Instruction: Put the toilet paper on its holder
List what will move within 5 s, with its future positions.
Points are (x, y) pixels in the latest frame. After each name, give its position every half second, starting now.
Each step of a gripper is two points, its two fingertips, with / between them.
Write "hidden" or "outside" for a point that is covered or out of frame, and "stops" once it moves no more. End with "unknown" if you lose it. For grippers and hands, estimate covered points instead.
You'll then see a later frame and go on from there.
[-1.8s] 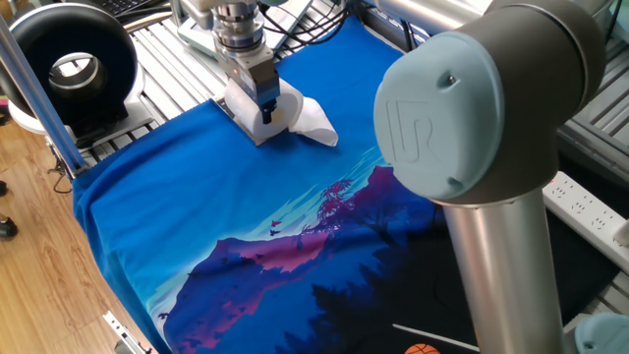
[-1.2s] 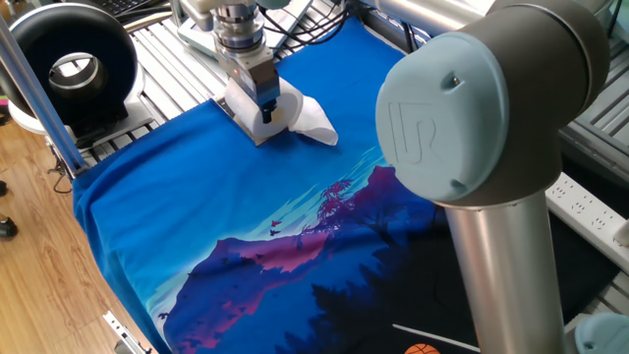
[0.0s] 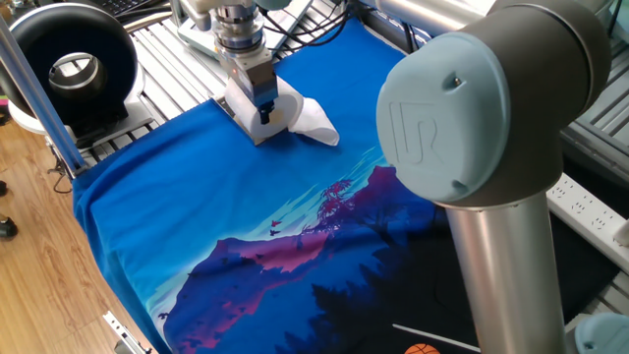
white toilet paper roll: (262, 106) (261, 105) (256, 101) (254, 96) (253, 96) (254, 98) (254, 99) (251, 96) stops
robot gripper: (265, 124)/(241, 93) (263, 123)/(239, 93) (259, 117)/(236, 88) (258, 113)/(234, 83) (257, 113)/(233, 83) (256, 116)/(233, 85) (256, 116)/(233, 86) (253, 114)/(230, 84) (252, 110)/(229, 81) stops

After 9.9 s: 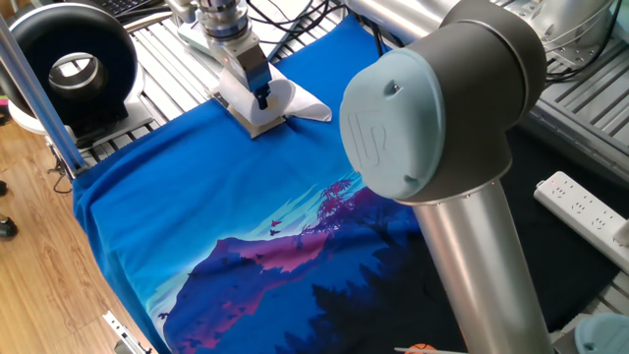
white toilet paper roll: (255, 92) (255, 89) (255, 88) (263, 84) (268, 85) (268, 85) (266, 87) (264, 85) (261, 81) (260, 80) (255, 83)
metal toilet paper holder: (248, 108) (247, 105) (245, 101) (242, 95) (243, 91) (242, 93) stops
robot gripper: (263, 108)/(240, 79) (262, 104)/(239, 76) (264, 102)/(241, 74) (277, 94)/(251, 68) (282, 92)/(255, 67) (278, 98)/(252, 71) (275, 102)/(250, 74) (271, 103)/(246, 75) (267, 98)/(242, 71) (264, 99)/(240, 71) (258, 103)/(235, 73)

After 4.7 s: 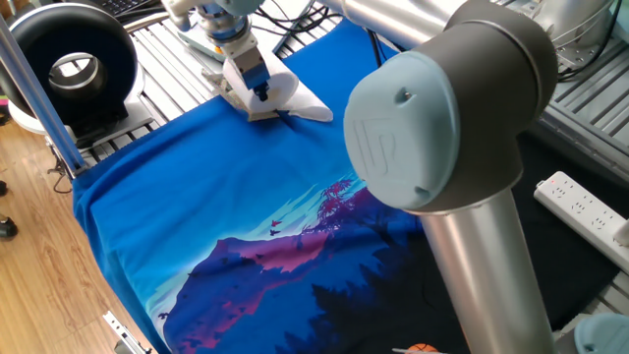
white toilet paper roll: (260, 81) (252, 84) (243, 83) (241, 78) (241, 77) (240, 79) (234, 81) (226, 81) (223, 83) (220, 86) (217, 88)
metal toilet paper holder: (240, 94) (240, 99) (240, 100) (240, 99) (240, 99) (240, 100) (237, 101) (231, 102) (227, 105) (224, 107) (221, 109)
robot gripper: (263, 100)/(240, 72) (254, 105)/(232, 75) (245, 103)/(224, 74) (245, 98)/(224, 69) (245, 98)/(224, 68) (244, 100)/(223, 70) (236, 103)/(216, 72) (224, 102)/(205, 72) (218, 106)/(201, 75) (213, 110)/(196, 77) (208, 113)/(192, 80)

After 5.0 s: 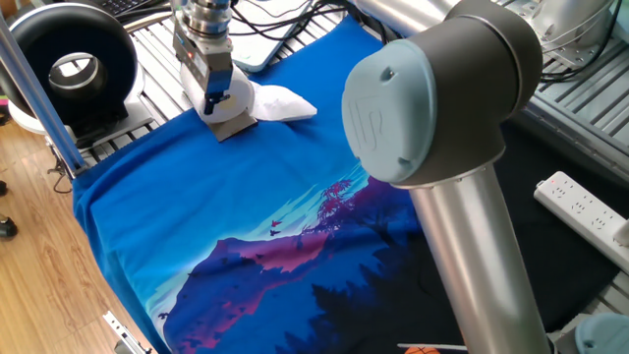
robot gripper: (208, 113)/(192, 80) (185, 112)/(168, 77) (162, 111)/(144, 74) (158, 114)/(139, 81) (183, 122)/(166, 100) (209, 125)/(198, 113) (223, 128)/(220, 114) (256, 130)/(264, 116) (272, 127)/(285, 104) (278, 120)/(297, 90) (274, 117)/(300, 89)

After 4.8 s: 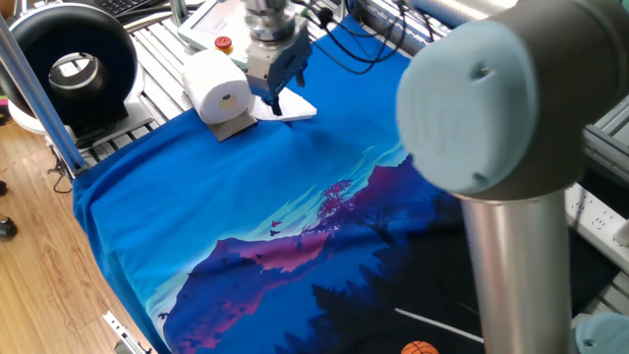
robot gripper: (278, 115)/(301, 86) (269, 119)/(299, 95) (260, 124)/(297, 103) (253, 126)/(291, 108) (248, 127)/(286, 109) (246, 127)/(285, 109) (245, 129)/(284, 112) (245, 131)/(282, 115) (247, 134)/(280, 116) (253, 136)/(287, 116) (257, 136)/(292, 113)

